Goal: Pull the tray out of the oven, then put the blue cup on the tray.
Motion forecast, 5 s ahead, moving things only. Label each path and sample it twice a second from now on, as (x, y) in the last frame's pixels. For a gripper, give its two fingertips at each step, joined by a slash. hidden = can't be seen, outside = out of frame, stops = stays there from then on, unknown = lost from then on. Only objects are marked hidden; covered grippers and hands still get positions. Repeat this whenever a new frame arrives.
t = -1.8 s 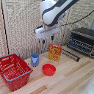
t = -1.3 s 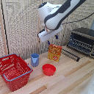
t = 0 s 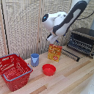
grey metal oven tray: (84, 41) (84, 41) (84, 41) (84, 41) (84, 41) (84, 41) (84, 41) (84, 41) (84, 41) (83, 42) (82, 43)
gripper: (65, 35)/(59, 41) (72, 34)/(66, 40) (76, 36)/(70, 41) (77, 38)/(72, 44) (80, 40)/(75, 46) (83, 42)/(78, 47) (83, 42)/(80, 46) (82, 43)/(82, 43) (79, 43)/(79, 44) (77, 44)/(77, 45) (76, 45)/(75, 46)

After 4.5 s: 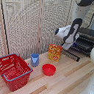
grey metal oven tray: (83, 42) (82, 43) (80, 43) (79, 44) stops
gripper: (77, 44)/(77, 45) (76, 45)/(75, 46) (74, 46)/(74, 46) (73, 46)/(72, 47) (74, 39)/(70, 43) (74, 32)/(68, 38) (70, 31)/(63, 35) (64, 31)/(56, 35) (56, 32)/(48, 34) (48, 35)/(39, 36) (45, 40)/(36, 41)

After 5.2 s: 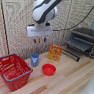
blue cup: (35, 60) (35, 60) (35, 60) (35, 60) (35, 60) (35, 59) (35, 55) (36, 45) (39, 34) (48, 24) (58, 24)
gripper: (46, 41)/(37, 42) (47, 47)/(39, 48) (43, 54)/(35, 55) (44, 59)/(36, 60) (43, 59)/(36, 60) (40, 59)/(39, 59) (40, 55)/(40, 55) (41, 44)/(41, 44) (45, 33)/(44, 33) (55, 23)/(55, 23) (68, 21)/(67, 21)

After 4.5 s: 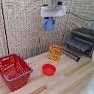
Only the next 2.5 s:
blue cup: (48, 24) (58, 24) (69, 25) (74, 28) (76, 34) (77, 37)
gripper: (55, 23)/(55, 23) (68, 21)/(67, 21) (77, 23)/(77, 23) (83, 29)/(82, 29) (85, 34)/(85, 34) (83, 39)/(83, 39)

